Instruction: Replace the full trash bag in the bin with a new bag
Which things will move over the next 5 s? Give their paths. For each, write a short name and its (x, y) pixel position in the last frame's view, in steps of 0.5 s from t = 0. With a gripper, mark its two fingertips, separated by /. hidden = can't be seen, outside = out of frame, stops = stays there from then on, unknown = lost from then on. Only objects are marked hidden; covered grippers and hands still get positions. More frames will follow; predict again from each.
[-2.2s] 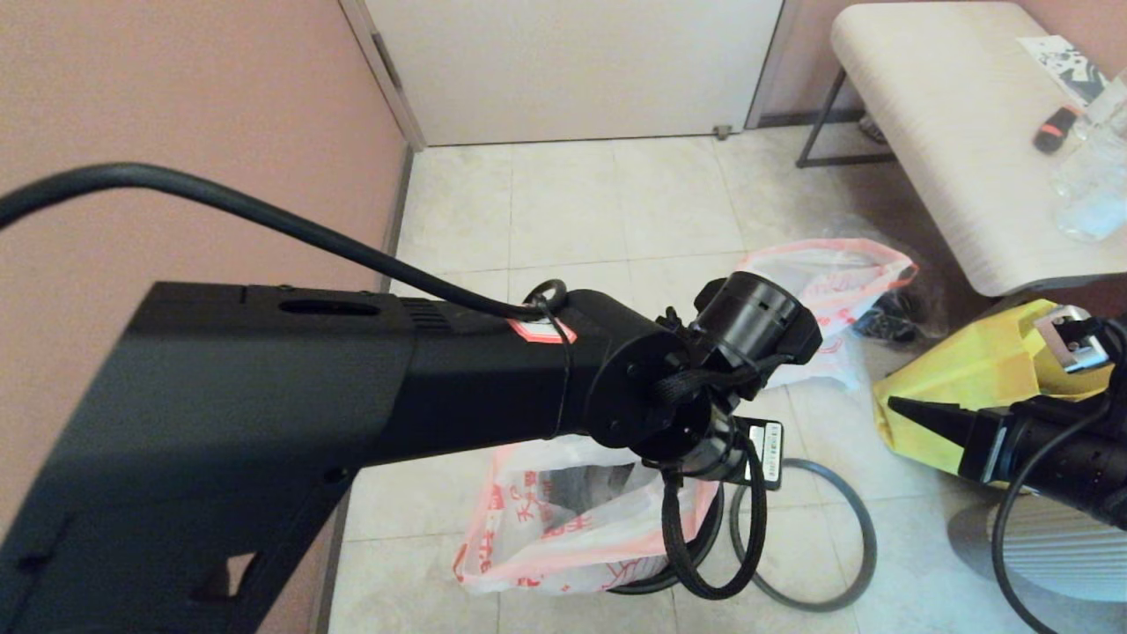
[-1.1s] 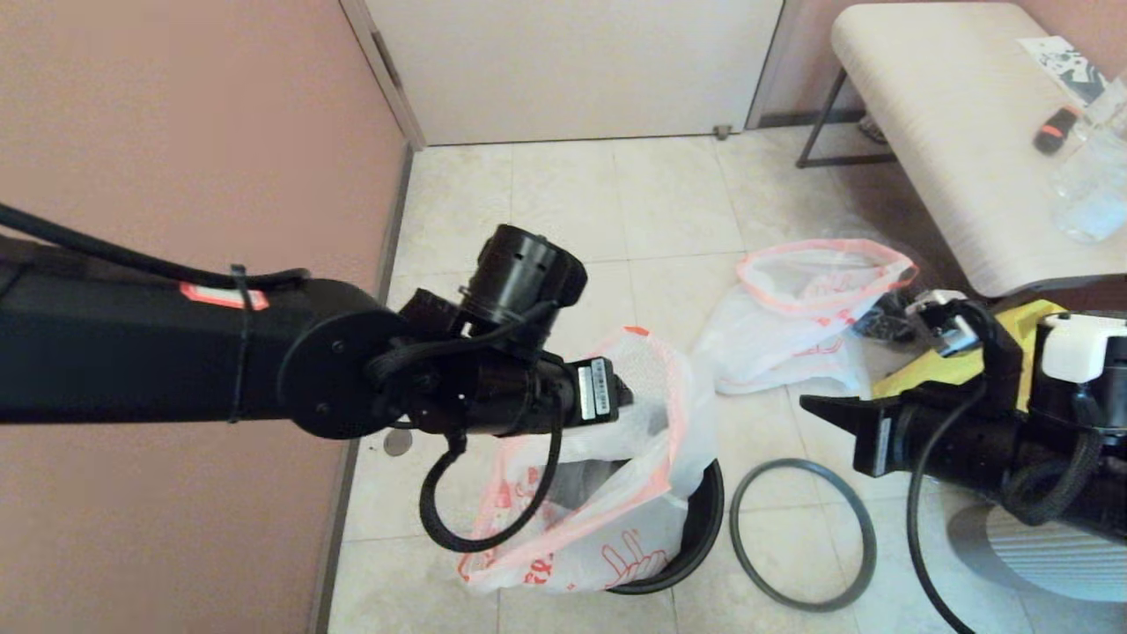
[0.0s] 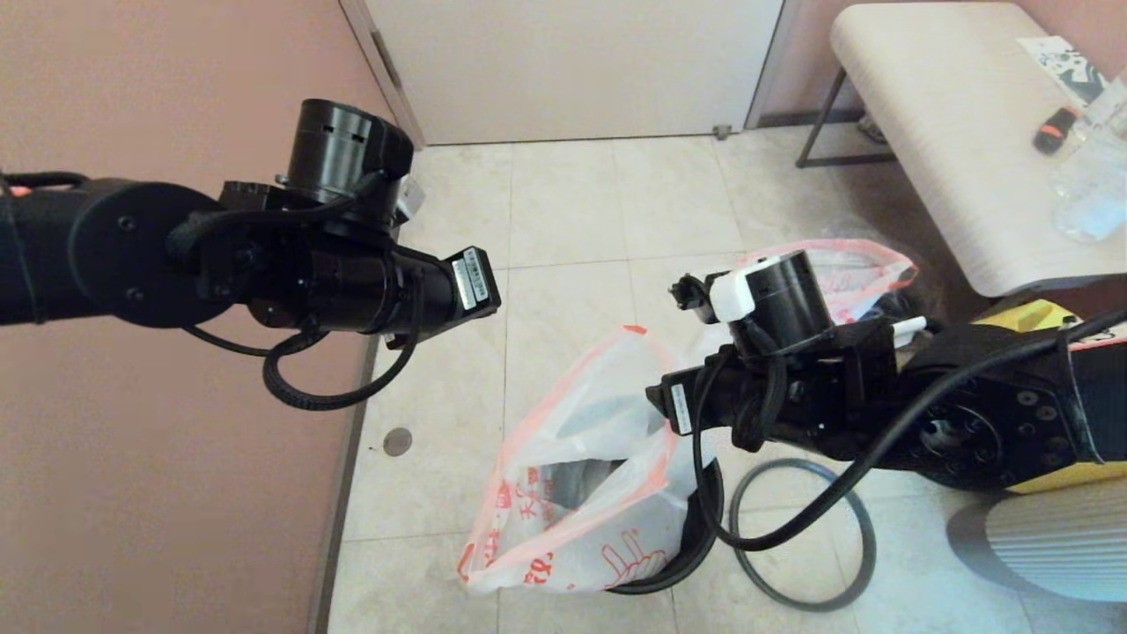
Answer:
white trash bag with red drawstring: (597, 474) (597, 474) (603, 471) (610, 469) (614, 466) (615, 465) (621, 458) (636, 450) (644, 468) (635, 500) (636, 508)
robot's left gripper: (489, 308)/(490, 308) (492, 312)/(494, 312) (500, 360)/(501, 360) (486, 495)/(488, 495) (465, 509)/(482, 505) (459, 529)/(528, 512) (515, 542)/(565, 532) (550, 485)/(551, 485) (526, 509)/(527, 508) (521, 552)/(523, 552) (514, 563)/(515, 563)
robot's right gripper: (650, 387)/(716, 370) (643, 400)/(713, 381) (692, 419)/(694, 418) (716, 429)/(718, 429) (722, 422)/(724, 421) (725, 418)/(727, 418) (728, 408)/(729, 408) (742, 378)/(744, 378) (766, 470)/(767, 470) (749, 520)/(751, 519) (765, 550)/(766, 550)

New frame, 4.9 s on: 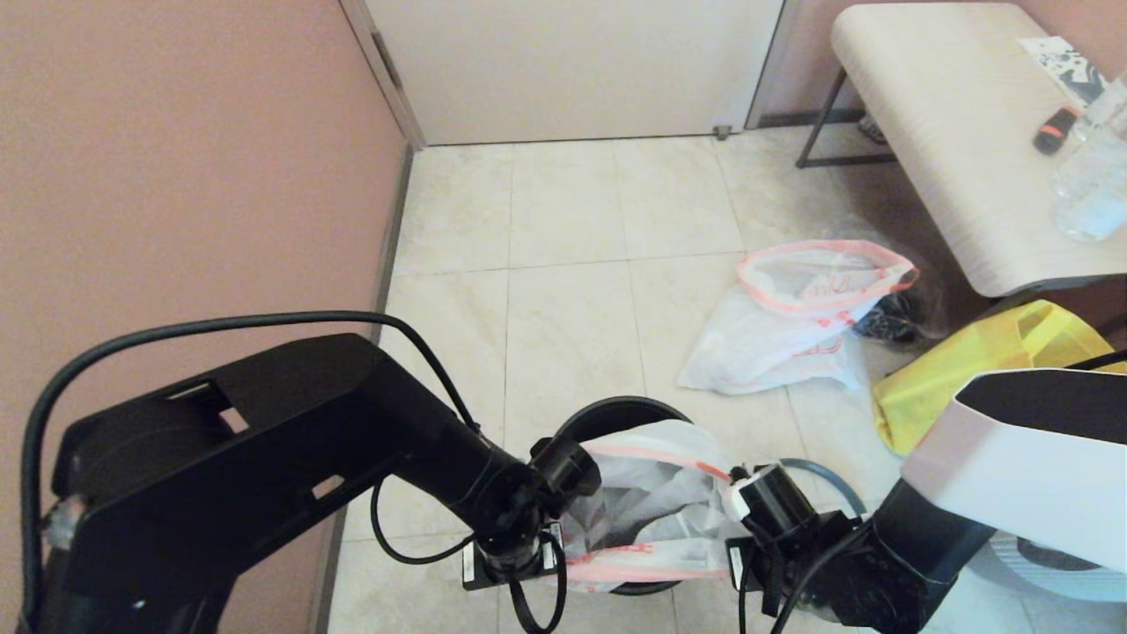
white trash bag with red drawstring: (636, 507) (638, 512) (637, 514) (631, 511) (635, 529) (631, 532) (623, 504) (605, 469) (587, 454) (585, 462) (583, 468)
black round trash bin: (625, 495) (625, 495) (625, 495) (625, 495) (625, 495) (625, 495) (622, 484) (605, 458) (588, 445) stops
robot's left gripper: (517, 567)/(518, 566) (511, 571)/(512, 570) (522, 553)/(523, 553) (522, 541)/(523, 541) (512, 569)/(514, 568) (518, 569)/(519, 569) (516, 534)/(518, 534) (513, 503)/(515, 503) (481, 502)/(482, 502) (484, 512)/(485, 511) (482, 518)/(484, 518)
robot's right gripper: (760, 546)/(761, 546) (778, 565)/(779, 565) (758, 544)/(760, 544) (745, 527)/(746, 527) (759, 573)/(761, 572) (748, 576)/(749, 575) (733, 526)/(735, 526) (706, 467)/(707, 466) (668, 438)/(669, 438) (669, 466)/(670, 466) (679, 476)/(680, 475)

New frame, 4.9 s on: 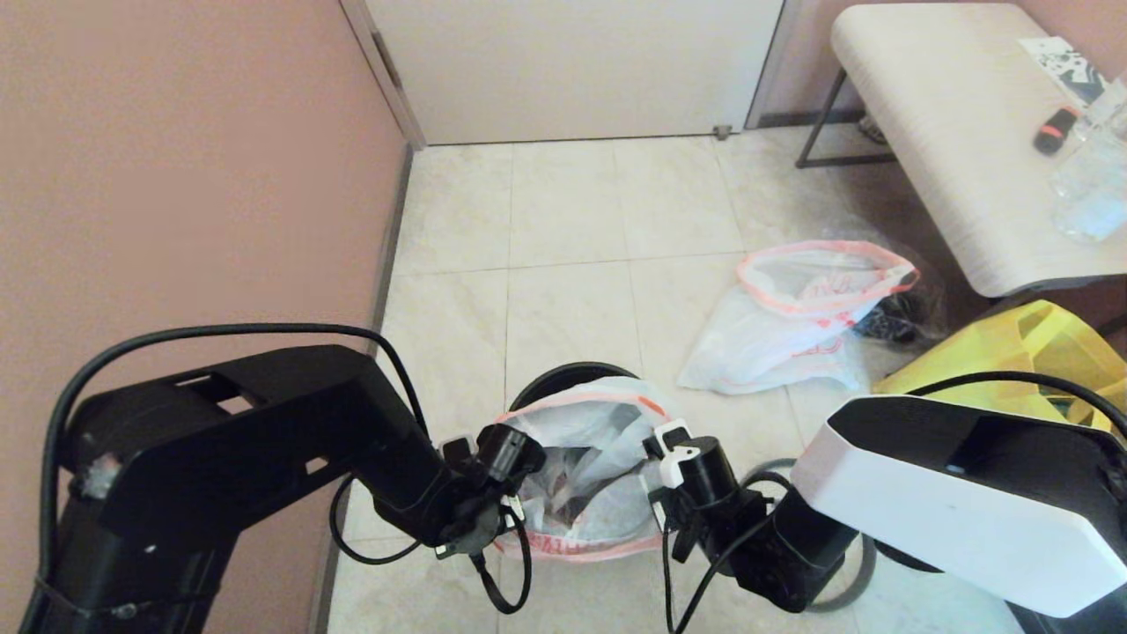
white trash bag with red drawstring: (583, 468) (582, 467) (581, 466) (581, 465) (581, 465) (584, 465) (581, 467) (558, 456) (537, 446) (524, 444) (530, 452)
black round trash bin: (585, 453) (584, 452) (583, 451) (583, 451) (583, 451) (585, 451) (581, 455) (556, 445) (535, 433) (527, 425) (527, 425)
robot's left gripper: (483, 519)/(484, 519) (468, 519)/(494, 510) (451, 527)/(512, 508) (486, 522)/(554, 494) (486, 512)/(551, 480) (513, 500)/(534, 490) (518, 499)/(525, 495) (472, 484)/(479, 480) (460, 476)/(467, 472) (453, 467)/(460, 463) (453, 467)/(460, 463)
robot's right gripper: (678, 474)/(679, 474) (678, 475)/(680, 475) (677, 470)/(679, 469) (677, 471)/(678, 471) (677, 470)/(678, 470) (681, 474)/(683, 474) (686, 472)/(687, 471) (657, 454)/(658, 454) (616, 443)/(617, 442) (595, 454)/(612, 444) (597, 481)/(644, 458)

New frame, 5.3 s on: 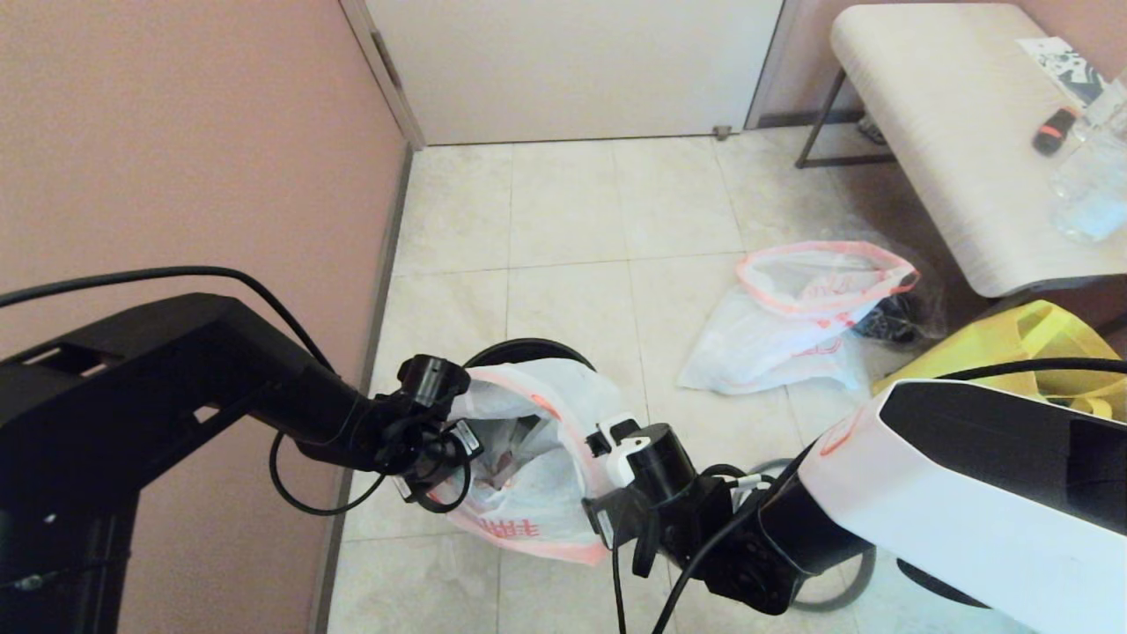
white trash bag with red drawstring: (537, 460) (537, 465) (533, 461) (537, 457) (541, 454) (544, 451) (545, 452) (548, 452) (550, 449) (556, 452) (567, 461)
black round trash bin: (527, 426) (527, 426) (527, 426) (527, 426) (527, 426) (527, 426) (527, 426) (529, 426) (533, 430) (541, 436) (555, 446)
robot's left gripper: (453, 468)/(460, 463) (454, 468)/(460, 464) (454, 469)/(461, 464) (453, 470)/(459, 466) (453, 472)/(460, 467) (456, 472)/(463, 468) (459, 473)/(466, 469) (460, 474)/(467, 469) (465, 476)/(472, 472) (472, 481)/(479, 477) (478, 485)/(485, 481)
robot's right gripper: (588, 498)/(645, 471) (576, 524)/(641, 492) (572, 536)/(636, 501) (587, 505)/(644, 491) (609, 496)/(657, 488) (560, 537)/(624, 496) (585, 501)/(591, 497) (604, 500)/(606, 500) (623, 470)/(624, 469) (633, 431)/(634, 431) (644, 399)/(645, 399)

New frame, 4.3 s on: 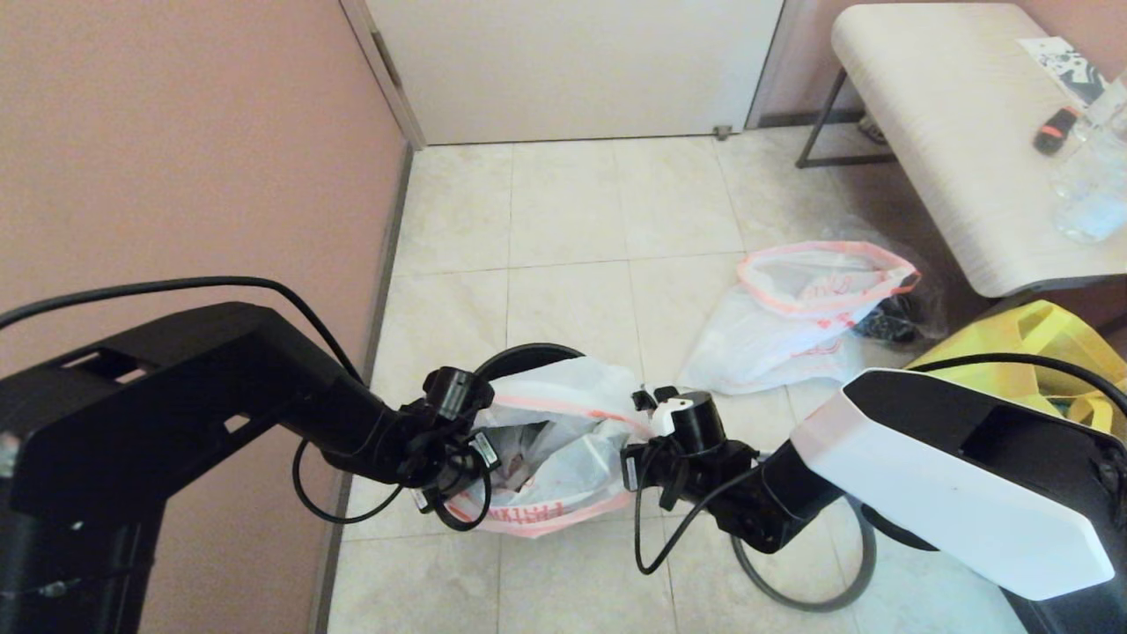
white trash bag with red drawstring: (551, 447) (562, 457) (572, 466) (582, 473) (590, 476) (598, 479) (603, 479) (604, 475) stops
black round trash bin: (535, 432) (549, 441) (562, 451) (573, 460) (582, 466) (590, 472) (595, 474) (596, 470) stops
robot's left gripper: (468, 479)/(475, 475) (475, 483)/(482, 479) (487, 492)/(494, 488) (500, 502)/(508, 499) (509, 507)/(516, 505) (521, 507)/(529, 505) (526, 512)/(533, 510) (530, 504)/(537, 502) (522, 477)/(529, 474) stops
robot's right gripper: (633, 445)/(634, 445) (637, 413)/(638, 413) (650, 386)/(651, 386) (654, 368)/(655, 368) (641, 356)/(642, 356) (619, 347)/(620, 346) (604, 354)/(605, 354) (610, 359)/(611, 359) (641, 377)/(642, 377) (651, 379)/(652, 379) (642, 386)/(643, 386)

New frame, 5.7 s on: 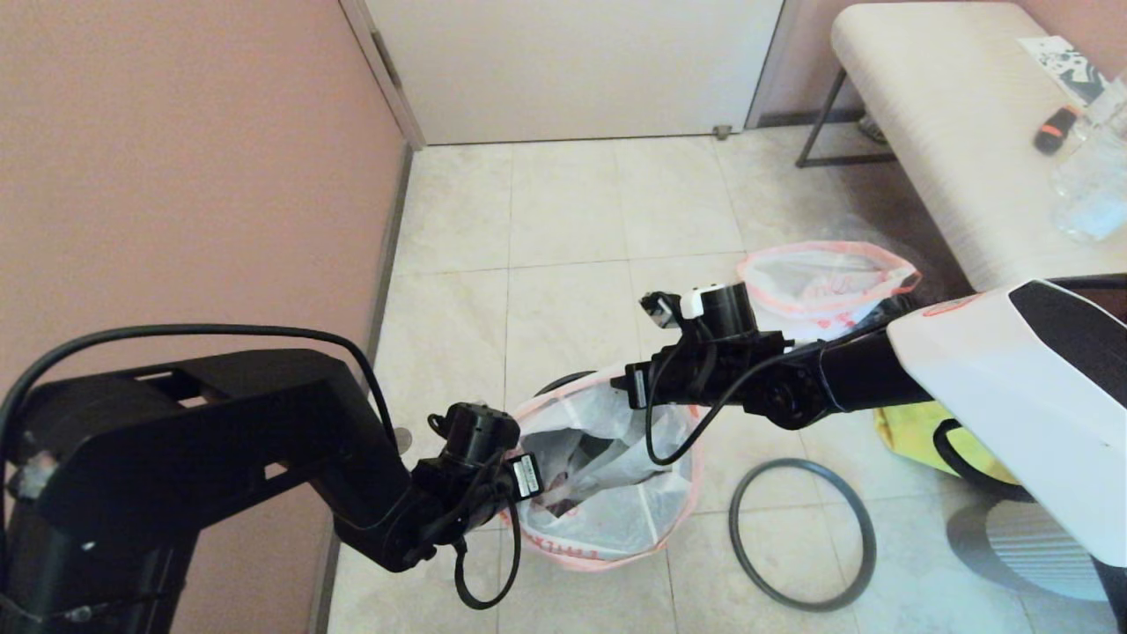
white trash bag with red drawstring: (602, 467) (602, 467) (602, 467) (601, 464) (596, 461) (585, 445) (577, 434) stops
black round trash bin: (597, 461) (597, 461) (597, 461) (596, 461) (590, 456) (576, 442) (571, 432) stops
robot's left gripper: (518, 474)/(525, 472) (518, 474)/(525, 472) (518, 475)/(525, 473) (518, 476)/(525, 474) (510, 464)/(517, 462) (500, 452)/(506, 450) (495, 445)/(501, 442) stops
robot's right gripper: (613, 378)/(615, 378) (617, 385)/(618, 385) (622, 365)/(623, 365) (639, 351)/(640, 351) (657, 385)/(658, 384) (670, 408)/(671, 408) (648, 423)/(649, 423) (635, 461)/(637, 461) (633, 463)/(634, 463) stops

